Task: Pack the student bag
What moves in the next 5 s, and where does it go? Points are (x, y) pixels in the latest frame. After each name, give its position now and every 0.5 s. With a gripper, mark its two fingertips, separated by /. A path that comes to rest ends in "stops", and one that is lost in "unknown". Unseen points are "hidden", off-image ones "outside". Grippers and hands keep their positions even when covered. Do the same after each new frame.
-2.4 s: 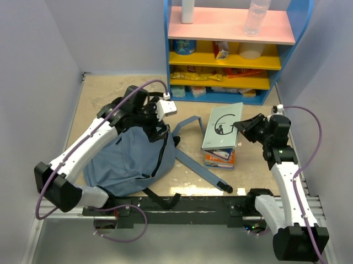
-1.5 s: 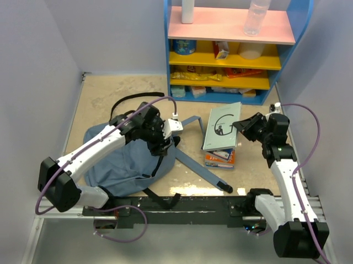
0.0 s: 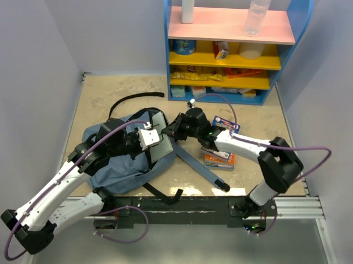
blue-grey backpack: (129, 151) (126, 152) (120, 155) (123, 155) stops
robot's left gripper: (152, 144)/(152, 144) (154, 150)/(154, 150) (153, 151)/(153, 151) (153, 149)/(154, 151) (168, 111)/(174, 133) (197, 107)/(201, 125) (200, 113)/(205, 130) (201, 119)/(206, 135) (204, 121)/(209, 138) stops
robot's right gripper: (163, 132)/(164, 133) (137, 138)/(138, 139) (118, 148)/(120, 149) (139, 132)/(155, 136) (213, 108)/(229, 118) (229, 128)/(242, 141) (228, 129)/(240, 141) (227, 133)/(238, 145) (227, 136)/(237, 147) stops

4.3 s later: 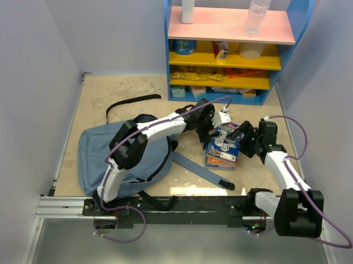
dark blue illustrated book: (224, 143) (224, 143) (226, 144) (228, 145) (224, 146) (217, 146) (216, 146) (218, 146) (223, 148) (228, 147) (231, 144)
robot's left gripper: (205, 122)/(210, 139) (206, 118)/(211, 136) (205, 124)/(210, 141) (212, 121)/(217, 138) (201, 122)/(205, 140) (173, 121)/(179, 141) (192, 124)/(198, 141) (199, 123)/(205, 140) (204, 121)/(210, 139) (211, 123)/(217, 140) (221, 126)/(225, 144)
robot's right gripper: (227, 137)/(238, 148) (226, 138)/(237, 150) (226, 138)/(237, 150) (227, 141)/(236, 153) (232, 143)/(235, 148) (231, 138)/(235, 144) (230, 136)/(238, 149) (231, 136)/(239, 148) (229, 140)/(237, 152) (229, 144)/(236, 155) (233, 151)/(238, 160)

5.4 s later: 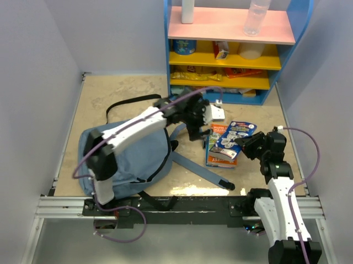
blue-grey backpack: (125, 156) (125, 156) (125, 156) (125, 155) (127, 152) (129, 152) (130, 152) (133, 151) (134, 151) (140, 150) (153, 150)
dark blue illustrated book: (233, 141) (234, 129) (234, 128) (227, 126) (192, 113) (168, 126) (157, 137) hidden hidden hidden hidden
robot's left gripper: (203, 119)/(205, 138) (175, 135)/(178, 156) (165, 135)/(172, 154) (163, 141)/(164, 141) (158, 131)/(158, 131) (153, 130)/(153, 131) (155, 132)/(155, 132) (163, 134)/(163, 135) (166, 135)/(166, 135) (164, 132)/(164, 132) (183, 131)/(183, 132)
robot's right gripper: (236, 141)/(238, 143) (237, 129)/(239, 132) (237, 128)/(239, 130) (232, 125)/(234, 127) (193, 113)/(194, 115) (165, 122)/(166, 123) (161, 139)/(164, 141) (141, 146)/(144, 147) (126, 148)/(127, 150) (120, 151)/(130, 153) (150, 152)/(165, 155)

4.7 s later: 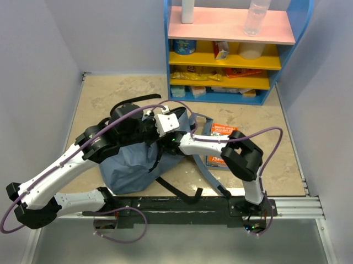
blue-grey backpack: (143, 150) (158, 150) (165, 152) (158, 150) (149, 147) (139, 143) stops
robot's left gripper: (168, 129)/(168, 129) (178, 131)/(179, 131) (166, 142)/(166, 143) (147, 131)/(147, 132) (144, 123)/(145, 125) (143, 124)/(145, 127) (151, 103)/(158, 116) (192, 110)/(197, 124) (203, 126)/(207, 138) (207, 130)/(211, 142) (209, 131)/(213, 141)
robot's right gripper: (123, 149)/(138, 151) (165, 150)/(180, 154) (177, 137)/(191, 141) (184, 131)/(191, 131) (162, 183)/(169, 177) (131, 185)/(143, 176) (168, 152)/(182, 147) (213, 125)/(227, 135) (227, 138)/(239, 149) (227, 142)/(239, 153) (224, 143)/(235, 154)

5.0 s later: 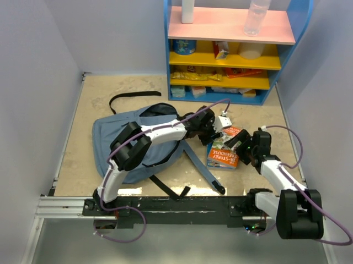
orange Treehouse book: (225, 147) (230, 150) (232, 146) (230, 145) (230, 148) (230, 148) (230, 147) (207, 124) (179, 117) (178, 123) (183, 132)
thin bright blue book: (222, 150) (225, 153) (226, 153) (228, 155) stops
robot's left gripper: (209, 131)/(213, 141) (215, 135)/(219, 146) (215, 138)/(218, 149) (219, 143)/(222, 154) (211, 124)/(217, 141) (175, 125)/(183, 144) (174, 133)/(175, 136) (167, 125)/(167, 125) (154, 122)/(154, 122) stops
robot's right gripper: (224, 143)/(235, 154) (229, 148)/(239, 159) (233, 144)/(241, 153) (231, 138)/(235, 144) (235, 147)/(238, 150) (234, 146)/(236, 148) (233, 146)/(236, 149) (220, 127)/(222, 129) (178, 113)/(180, 114) (186, 129)/(188, 131) (191, 133)/(193, 135)

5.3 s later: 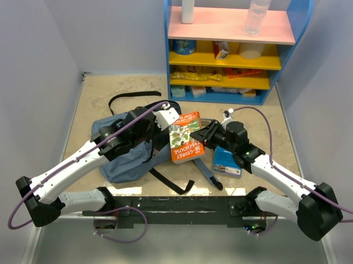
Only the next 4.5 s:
orange Treehouse book: (186, 137) (182, 132) (178, 127) (169, 129) (157, 136) (150, 140) (148, 142) (152, 144) hidden hidden
robot's left gripper: (155, 123)/(155, 124) (155, 124)/(155, 124) (157, 125)/(157, 125) (159, 126)/(159, 127) (162, 130)/(162, 131) (161, 131)/(161, 131) (160, 132)/(160, 132) (162, 131)/(162, 132) (163, 130)/(166, 137) (201, 122)/(206, 137)
robot's right gripper: (191, 135)/(193, 137) (203, 126)/(205, 128) (182, 131)/(184, 132) (168, 121)/(171, 123) (150, 125)/(153, 127) (126, 135)/(128, 137) (119, 135)/(130, 141) (161, 133)/(171, 140) (201, 127)/(212, 135) (232, 136)/(244, 150)

